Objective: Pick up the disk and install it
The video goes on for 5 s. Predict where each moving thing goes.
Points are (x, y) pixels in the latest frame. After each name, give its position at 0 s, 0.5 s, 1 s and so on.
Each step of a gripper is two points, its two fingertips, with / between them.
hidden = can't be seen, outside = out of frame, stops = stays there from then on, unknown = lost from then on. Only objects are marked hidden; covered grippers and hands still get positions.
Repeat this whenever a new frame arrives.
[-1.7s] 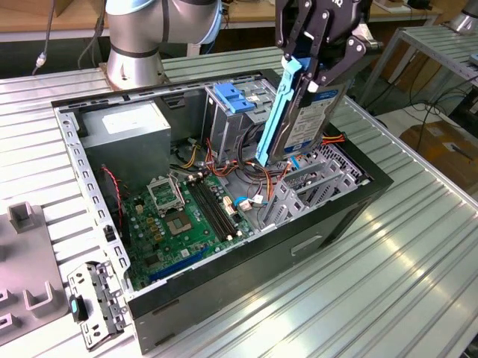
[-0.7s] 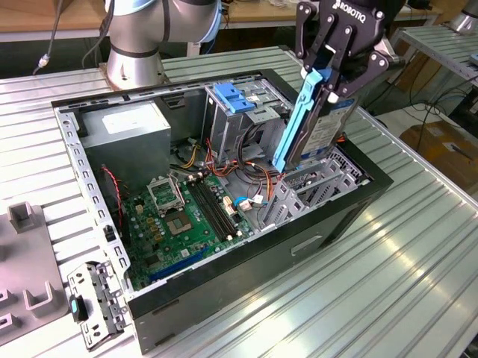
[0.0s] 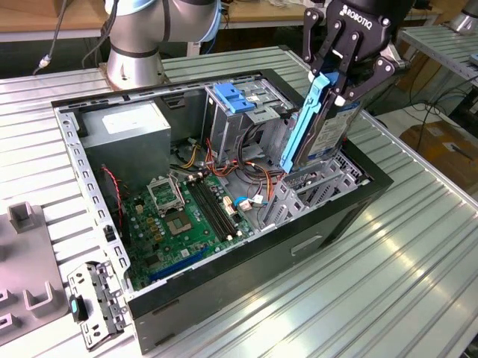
hard disk in blue caddy: (331, 121) (332, 128) (332, 133) (331, 136) (330, 139) (329, 142) (328, 144) (328, 145) (327, 147) (326, 149) (325, 151)
gripper: (315, 102)/(329, 114) (318, 109)/(331, 122) (320, 113)/(333, 126) (320, 115)/(334, 128) (319, 118)/(333, 131) (318, 122)/(331, 135) (317, 122)/(330, 135) (317, 123)/(330, 136) (315, 125)/(328, 138) (313, 128)/(326, 141) (312, 130)/(325, 143)

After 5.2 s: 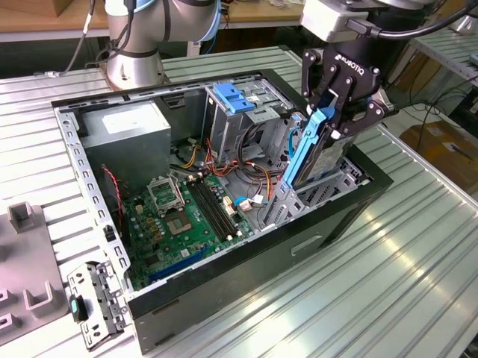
hard disk in blue caddy: (324, 151) (323, 154) (321, 157) (320, 159) (319, 159) (312, 172) (300, 192) stops
gripper: (312, 131)/(325, 144) (310, 134)/(323, 147) (310, 134)/(323, 147) (308, 138)/(321, 151) (307, 140)/(320, 153) (306, 138)/(321, 154) (307, 145)/(316, 155) (307, 160)/(307, 160) stops

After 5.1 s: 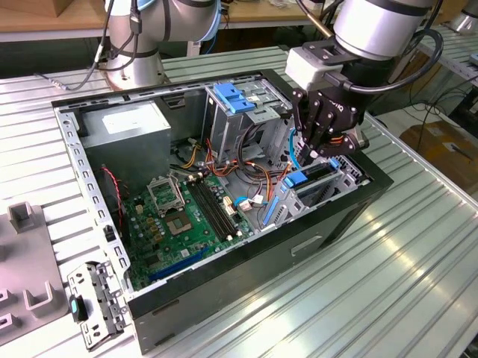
gripper: (306, 161)/(306, 161) (309, 160)/(309, 160) (315, 158)/(315, 158) (321, 155)/(321, 155) (325, 153)/(325, 153) (331, 150)/(331, 150) (335, 148)/(335, 148) (339, 141)/(339, 142) (340, 141)/(341, 141) (342, 141)/(342, 141) (346, 139)/(347, 139)

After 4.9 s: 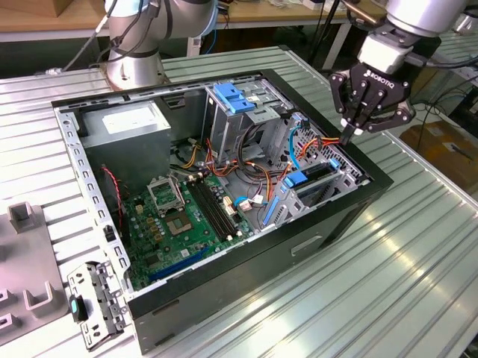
gripper: (345, 139)/(346, 139) (350, 134)/(350, 134) (349, 132)/(350, 132) (347, 132)/(351, 134) (345, 131)/(355, 136) (344, 131)/(357, 136) (343, 133)/(356, 137) (342, 136)/(354, 139) (348, 134)/(352, 135) stops

